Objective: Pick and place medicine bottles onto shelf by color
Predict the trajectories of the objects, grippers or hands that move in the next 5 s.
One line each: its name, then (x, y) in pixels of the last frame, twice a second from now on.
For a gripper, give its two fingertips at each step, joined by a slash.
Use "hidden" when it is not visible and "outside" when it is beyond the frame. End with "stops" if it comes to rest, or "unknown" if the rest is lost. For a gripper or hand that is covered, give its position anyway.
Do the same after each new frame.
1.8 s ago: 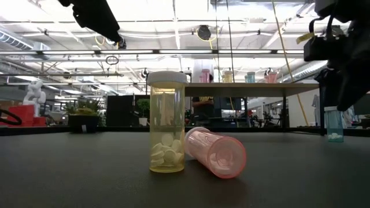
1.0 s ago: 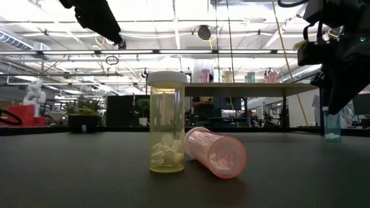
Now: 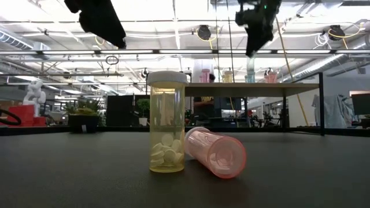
teal pill bottle: (250, 65) (256, 73) stops
left gripper: (122, 49)/(125, 46) (110, 46)/(113, 44) (111, 47)/(114, 44) (112, 46)/(115, 44) (113, 46)/(116, 44) (114, 46)/(117, 43) (115, 37)/(118, 35) (116, 27)/(120, 25) (121, 23)/(124, 20) (126, 27)/(129, 24) (129, 30)/(132, 26)
right gripper: (249, 57)/(247, 55) (254, 66)/(251, 65) (255, 69)/(252, 68) (270, 59)/(267, 57) (290, 45)/(286, 44) (309, 32)/(305, 30) outside outside outside outside outside

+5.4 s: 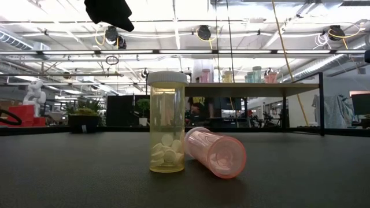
pink pill bottle: hidden hidden hidden hidden (216, 65) (214, 68) (212, 71) (210, 73) stops
left gripper: (131, 32)/(134, 28) (130, 32)/(134, 28) (129, 32)/(132, 28) (132, 32)/(136, 21) (135, 33)/(138, 15) (134, 33)/(137, 15) (133, 33)/(136, 14) (132, 33)/(136, 14) (132, 33)/(136, 14) (131, 36)/(134, 18) (123, 44)/(126, 35)
right gripper: outside outside outside outside (216, 58)/(213, 56) (214, 62)/(211, 60) (212, 66)/(209, 64) (210, 69)/(207, 66) (209, 65)/(206, 62) (209, 40)/(206, 38) (200, 6)/(197, 5)

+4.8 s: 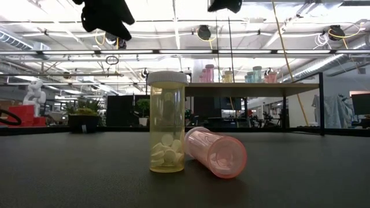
yellow pill bottle: (167, 122) (167, 122) (167, 122) (166, 122) (174, 90) (201, 33) (229, 56) (232, 73) stops
left gripper: (129, 40)/(133, 24) (112, 50)/(115, 48) (93, 53)/(97, 51) (87, 52)/(91, 50) (89, 52)/(92, 50) (93, 53)/(97, 48) (102, 55)/(107, 43) (104, 56)/(109, 44) (104, 56)/(110, 45) (104, 56)/(111, 46) (106, 58)/(113, 48)
right gripper: (211, 12)/(208, 10) (180, 16)/(176, 13) (158, 65)/(146, 64) (167, 77)/(143, 84) (171, 59)/(162, 59) (199, 21)/(196, 19) (226, 49)/(223, 47) (229, 64)/(226, 61) (228, 49)/(226, 44) (228, 35)/(225, 27) (220, 35)/(225, 34)

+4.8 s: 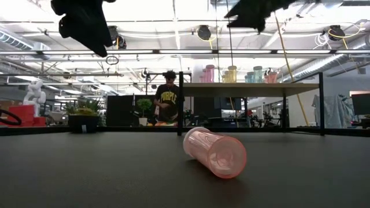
salmon red pill bottle: (215, 153) (215, 153) (216, 152) (220, 152) (218, 146) (238, 52) (280, 41) (283, 62) (280, 74) stops
left gripper: (105, 57)/(111, 46) (108, 61)/(116, 51) (110, 64)/(119, 55) (106, 65)/(114, 57) (103, 66)/(111, 58) (93, 70)/(100, 66) (97, 73)/(105, 70) (111, 76)/(122, 74) (115, 76)/(126, 73) (118, 70)/(128, 67) (121, 65)/(130, 62)
right gripper: (227, 26)/(225, 16) (208, 49)/(226, 61) (193, 76)/(226, 101) (192, 115)/(224, 123) (187, 139)/(217, 135) (225, 47)/(240, 48) (275, 31)/(281, 34) (278, 52)/(282, 53) (275, 64)/(279, 65) (274, 55)/(279, 57) (274, 45)/(279, 48)

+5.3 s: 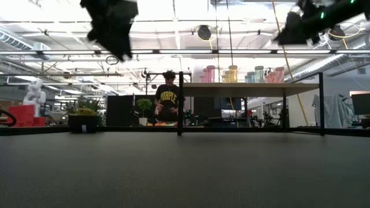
left gripper: (123, 62)/(131, 58) (122, 31)/(125, 29) (122, 1)/(120, 0) (108, 26)/(108, 23) (99, 36)/(98, 33) (92, 49)/(91, 45) (89, 52)/(88, 48) (86, 54)/(86, 51) stops
right gripper: (273, 40)/(279, 43) (274, 28)/(279, 31) (275, 16)/(279, 19) (295, 14)/(297, 11) (294, 12)/(295, 10) (297, 16)/(299, 12) (292, 33)/(293, 29) (288, 46)/(289, 43) stops

